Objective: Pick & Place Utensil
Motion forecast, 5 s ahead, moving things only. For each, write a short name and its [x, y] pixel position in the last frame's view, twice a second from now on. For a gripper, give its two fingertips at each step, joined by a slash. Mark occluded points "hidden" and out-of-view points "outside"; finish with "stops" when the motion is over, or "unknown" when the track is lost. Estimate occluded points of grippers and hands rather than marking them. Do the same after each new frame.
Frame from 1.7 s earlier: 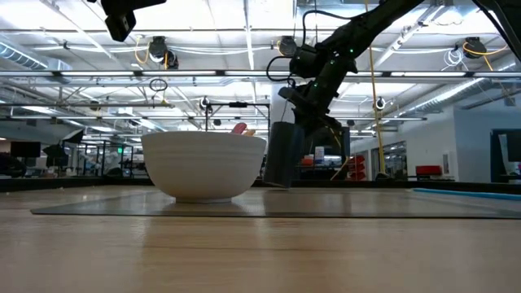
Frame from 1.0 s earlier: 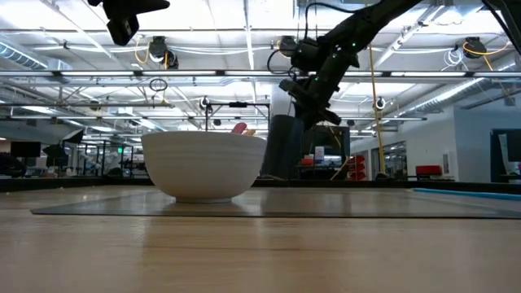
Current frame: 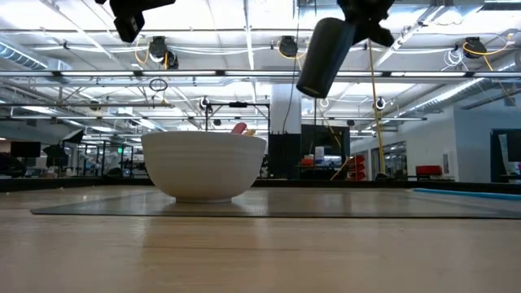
black cup: [326, 58] [331, 50] [333, 71] [324, 119] [327, 140] [326, 147] stops
robot's right gripper: [341, 54]/[341, 54] [345, 35]/[345, 35] [348, 53]/[348, 53] [340, 93]/[340, 93] [343, 111]/[344, 111] [340, 113]/[341, 113] [339, 113]/[339, 113] [340, 112]/[341, 113] [338, 110]/[344, 113] [334, 97]/[345, 103] [348, 48]/[358, 58]

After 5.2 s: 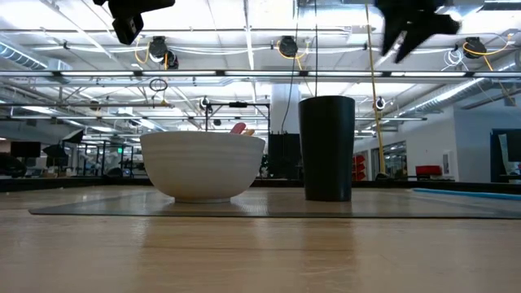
blue straw: [471, 194] [471, 194] [471, 194] [471, 194] [470, 194] [467, 193] [460, 190] [443, 177] [400, 136] [358, 91] [340, 66]
robot's left gripper: [197, 0]/outside [200, 2]/outside [200, 5]/outside stops
robot's right gripper: [386, 55]/[398, 61] [416, 108]/[431, 109] [420, 153]/[437, 153] [425, 175]/[442, 174] [433, 187]/[445, 186] [440, 189]/[443, 189] [434, 187]/[434, 187] [406, 163]/[406, 163] [367, 108]/[367, 108] [350, 61]/[350, 61] [343, 19]/[343, 19]

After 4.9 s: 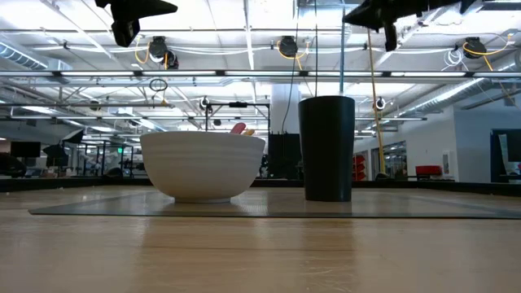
blue straw: [342, 68] [335, 59] [327, 49] [327, 55] [331, 80] [329, 96] [326, 103] [326, 102] [328, 102] [326, 122] [325, 122]
robot's left gripper: [199, 7]/outside [199, 7]/outside [199, 7]/outside [199, 7]/outside [199, 7]/outside [199, 7]/outside [199, 7]/outside [199, 7]/outside [199, 7]/outside [200, 5]/outside outside
robot's right gripper: [345, 28]/[345, 28] outside outside [328, 2]/[328, 2] [331, 30]/[331, 30] [323, 52]/[323, 52] [322, 54]/[322, 56] [319, 43]/[322, 56] [321, 28]/[326, 49] [327, 16]/[333, 37] outside

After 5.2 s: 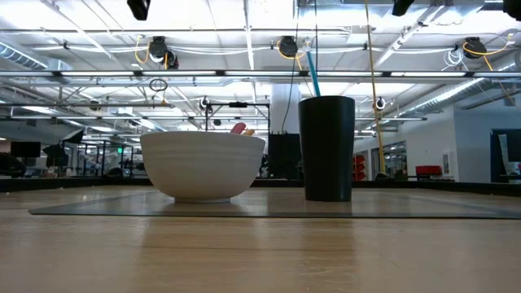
robot's left gripper: outside outside [173, 6]/outside [159, 26]/[155, 16] [154, 44]/[150, 33] [150, 38]/[144, 26] [148, 61]/[141, 51] [149, 69]/[143, 59] stops
robot's right gripper: outside outside outside/[409, 21] [424, 14]/[412, 39] [420, 21]/[405, 49] [419, 23]/[404, 51] [418, 37]/[404, 64] stops

